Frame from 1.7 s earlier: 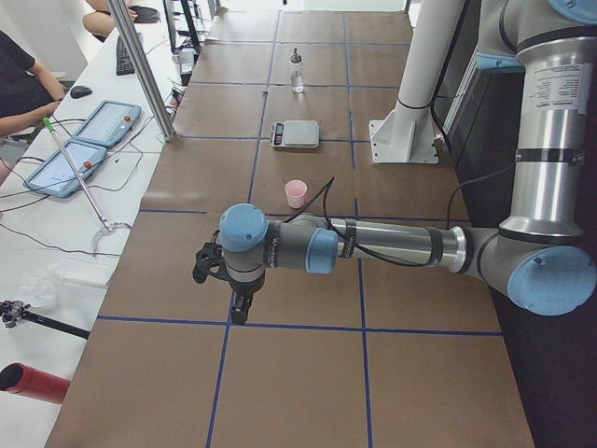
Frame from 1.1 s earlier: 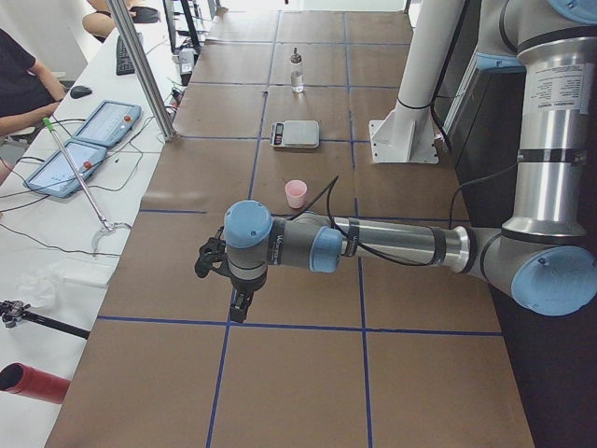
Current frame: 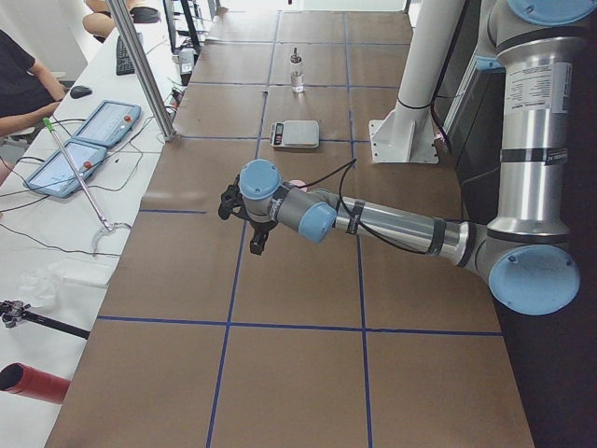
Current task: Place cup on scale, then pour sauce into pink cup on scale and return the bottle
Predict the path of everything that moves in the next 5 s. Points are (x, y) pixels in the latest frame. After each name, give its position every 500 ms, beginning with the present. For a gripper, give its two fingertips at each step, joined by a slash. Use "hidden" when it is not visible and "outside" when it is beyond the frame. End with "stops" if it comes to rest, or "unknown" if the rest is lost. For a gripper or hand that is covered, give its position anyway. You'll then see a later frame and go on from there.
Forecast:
pink cup: (296, 193) (296, 193) (296, 193) (296, 193) (295, 190) (295, 188) (296, 173) (297, 148) (299, 123) stops
robot's left gripper: (261, 248)/(271, 220) (285, 219)/(291, 195) (297, 208)/(298, 186) (297, 211)/(298, 189) (299, 213)/(299, 192) (302, 206)/(302, 199) (292, 164)/(292, 164) (299, 120)/(299, 119) (304, 122)/(304, 121) (304, 126)/(303, 126) (304, 128)/(304, 127)
robot's right gripper: (291, 5)/outside (293, 6)/(291, 0) (293, 7)/(291, 1) (293, 7)/(291, 2) (294, 8)/(292, 3) (294, 8)/(292, 4) (293, 8)/(291, 3) (294, 13)/(292, 10) (296, 17)/(293, 14) (297, 21)/(294, 19) (300, 27)/(297, 26)

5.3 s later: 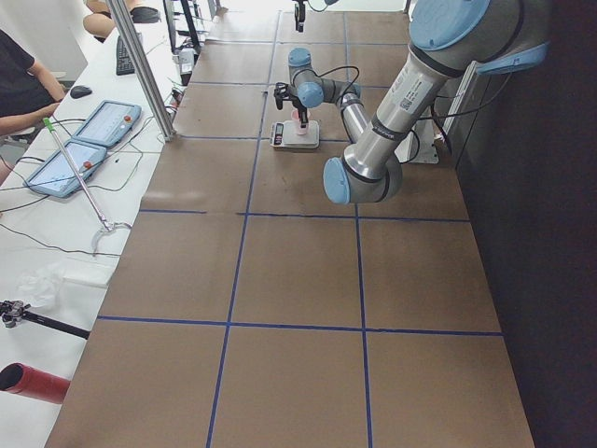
robot's left gripper: (304, 127)/(304, 126) (292, 117)/(291, 106) (260, 126)/(261, 111) (224, 168)/(231, 153) (217, 175)/(225, 160) (213, 176)/(223, 161) (211, 179)/(221, 164) stops
robot's right gripper: (301, 32)/(298, 30) (307, 43)/(303, 39) (315, 58)/(312, 51) (314, 70)/(313, 62) (309, 69)/(309, 60) (309, 73)/(308, 62) (309, 77)/(307, 67) (307, 77)/(305, 68) (305, 80)/(303, 70) (304, 80)/(301, 70) (300, 79)/(297, 69)

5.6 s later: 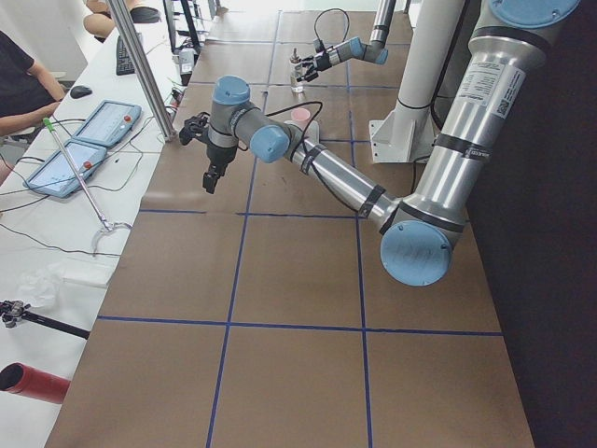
robot's right gripper: (297, 80)/(295, 69) (293, 82)/(292, 71) (292, 81)/(290, 74) (294, 83)/(292, 77) (293, 81)/(290, 75) (292, 82)/(290, 75) (291, 84)/(288, 75) (289, 85)/(285, 74) (288, 88)/(283, 75) stops

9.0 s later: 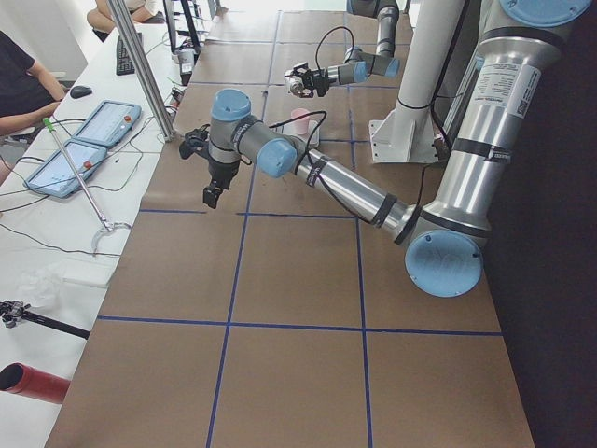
robot's left gripper: (213, 207)/(225, 189) (213, 205)/(225, 188) (212, 204)/(225, 187) (212, 203)/(225, 186) (211, 202)/(224, 184) (210, 199)/(223, 181) (209, 198)/(222, 180) (209, 197)/(222, 180) stops
robot's right gripper: (289, 91)/(286, 77) (292, 96)/(290, 82) (295, 94)/(293, 84) (295, 86)/(295, 78) (293, 84)/(294, 77) (291, 79)/(292, 72) stops

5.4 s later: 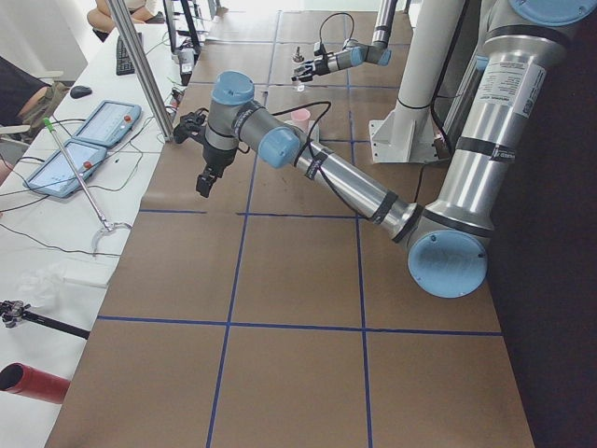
robot's left gripper: (205, 195)/(218, 177) (205, 195)/(218, 178) (205, 195)/(218, 177) (204, 195)/(217, 177) (203, 195)/(216, 177) (203, 197)/(216, 179) (203, 198)/(216, 179) (203, 201)/(216, 182) (205, 201)/(218, 182) (205, 201)/(217, 182) (203, 208)/(215, 188)
robot's right gripper: (292, 78)/(294, 71) (293, 79)/(295, 71) (296, 81)/(298, 70) (301, 82)/(302, 71) (310, 82)/(310, 71) (319, 78)/(317, 68) (322, 69)/(320, 60) (316, 62)/(315, 54) (303, 58)/(303, 49) (285, 59)/(286, 50) (268, 51)/(269, 42)

